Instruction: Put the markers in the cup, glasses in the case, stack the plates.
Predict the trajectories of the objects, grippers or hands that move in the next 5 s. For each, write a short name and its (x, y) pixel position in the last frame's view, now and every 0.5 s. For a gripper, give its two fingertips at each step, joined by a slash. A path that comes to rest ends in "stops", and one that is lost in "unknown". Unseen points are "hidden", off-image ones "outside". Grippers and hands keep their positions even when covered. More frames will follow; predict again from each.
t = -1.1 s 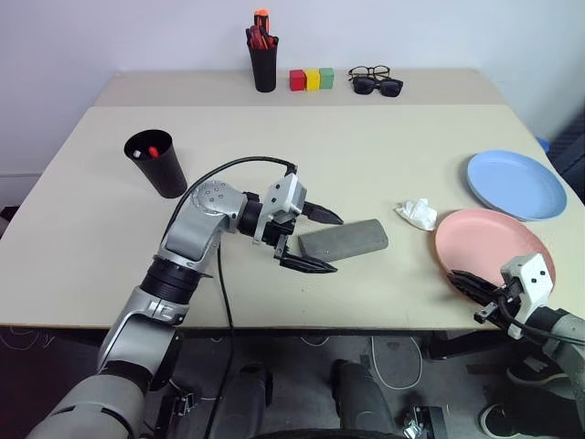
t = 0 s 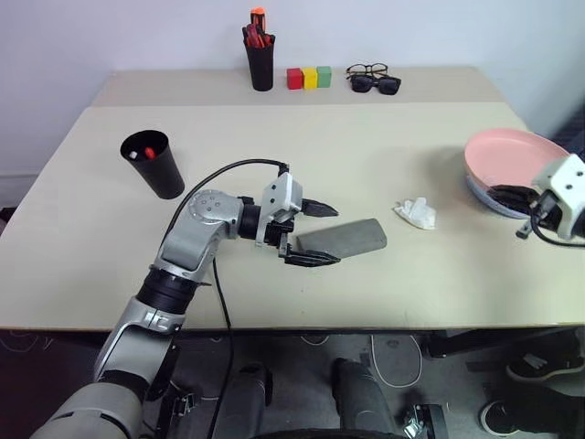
pink plate: (521, 164) (531, 163) (516, 173) (510, 177) stops
crumpled white tissue: (417, 214) (417, 214) (412, 211) (409, 210) (409, 210) (415, 199) (448, 177) (517, 159) (507, 187) stops
left gripper: (338, 214)/(341, 260) (321, 209)/(330, 254) (317, 209)/(328, 252) (315, 207)/(327, 250) (311, 208)/(323, 251) (310, 207)/(322, 250) (312, 205)/(325, 248) (312, 201)/(327, 244) (301, 191)/(321, 229) (270, 184)/(296, 214) (240, 199)/(269, 226)
right gripper: (486, 192)/(491, 187) (488, 182)/(493, 177) (479, 176)/(505, 157) (442, 191)/(470, 169) (406, 211)/(430, 193) (407, 205)/(423, 194) (443, 184)/(450, 178) (514, 161)/(527, 153) (524, 159)/(553, 150) (513, 192)/(553, 179) (525, 258)/(566, 235)

